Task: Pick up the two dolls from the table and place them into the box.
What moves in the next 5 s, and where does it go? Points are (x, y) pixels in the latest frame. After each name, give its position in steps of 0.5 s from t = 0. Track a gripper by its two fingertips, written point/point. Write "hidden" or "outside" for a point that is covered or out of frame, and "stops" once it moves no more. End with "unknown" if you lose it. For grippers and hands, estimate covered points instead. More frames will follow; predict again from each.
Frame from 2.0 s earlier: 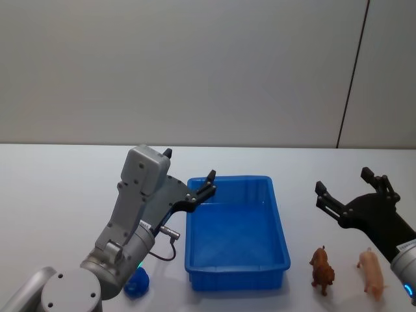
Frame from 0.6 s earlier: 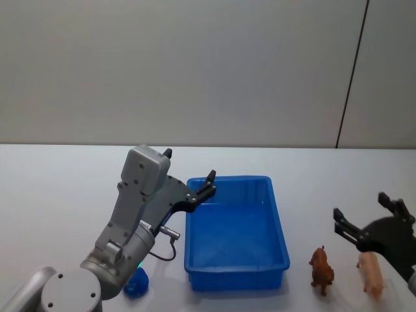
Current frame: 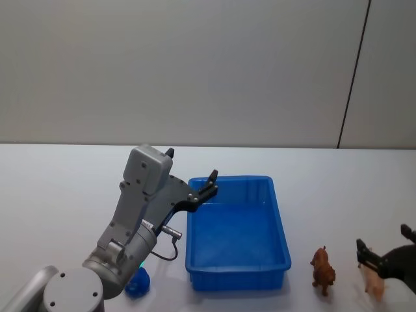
pink toy pig: (371, 274) (371, 274) (371, 274) (367, 262) (357, 234) (347, 206) (318, 188) (270, 199) (257, 258) (247, 261) (247, 261)
robot's right gripper: (355, 244)/(397, 229) (354, 269)/(393, 254) (353, 283)/(392, 269) (357, 284)/(382, 277) (361, 270)/(375, 266) (353, 228)/(367, 223) (312, 192)/(325, 185) (257, 200)/(270, 192) (234, 215)/(262, 196) (257, 222)/(292, 201) (286, 243)/(320, 222)

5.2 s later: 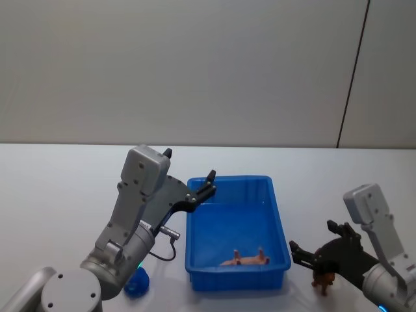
pink toy pig: (247, 261) (247, 261) (247, 261) (247, 261) (247, 261) (247, 261) (253, 261) (257, 262) stops
brown toy lion: (322, 270) (322, 270) (323, 270) (326, 265) (323, 242) (300, 200) (259, 211) (222, 235) (211, 228) stops
robot's left gripper: (168, 151)/(210, 171) (168, 151)/(210, 171) (168, 151)/(210, 171) (168, 151)/(210, 171) (168, 151)/(210, 171) (168, 151)/(210, 171) (168, 151)/(210, 171) (168, 151)/(210, 171) (168, 151)/(210, 171) (168, 151)/(209, 171) (158, 166)/(199, 187)
robot's right gripper: (292, 248)/(327, 227) (300, 261)/(334, 240) (304, 276)/(334, 257) (312, 278)/(330, 266) (310, 255)/(329, 242) (287, 205)/(308, 193) (249, 197)/(271, 183) (233, 213)/(266, 190) (265, 198)/(300, 177) (302, 187)/(337, 168) (314, 184)/(350, 164)

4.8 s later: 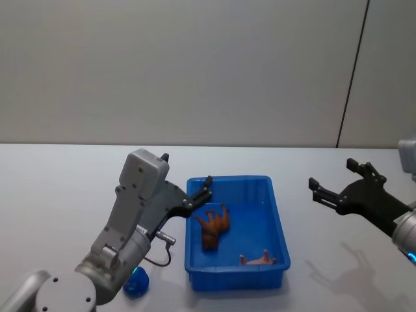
round blue toy: (136, 282) (136, 282) (136, 282) (136, 282) (136, 282) (136, 282) (136, 281) (137, 276) (141, 265) (146, 255) (160, 238)
robot's left gripper: (165, 156)/(206, 177) (146, 192)/(186, 213) (135, 230)/(175, 250) (129, 250)/(165, 269) (119, 266)/(154, 286) (114, 269)/(149, 289) (122, 260)/(150, 278) (133, 262)/(150, 273) (139, 262)/(152, 271) (145, 251)/(155, 258) (159, 219)/(166, 225)
robot's right gripper: (311, 184)/(346, 165) (317, 183)/(352, 163) stops

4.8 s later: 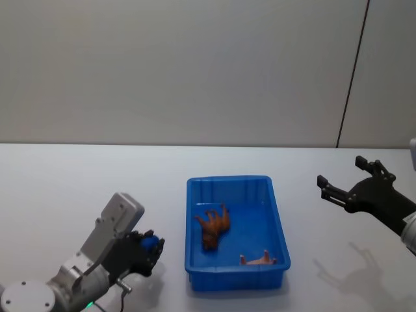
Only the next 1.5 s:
round blue toy: (148, 248) (179, 223) (206, 226) (226, 261)
robot's left gripper: (150, 234)/(158, 240) (180, 202)/(186, 207) (210, 178)/(227, 194) (205, 164)/(237, 192)

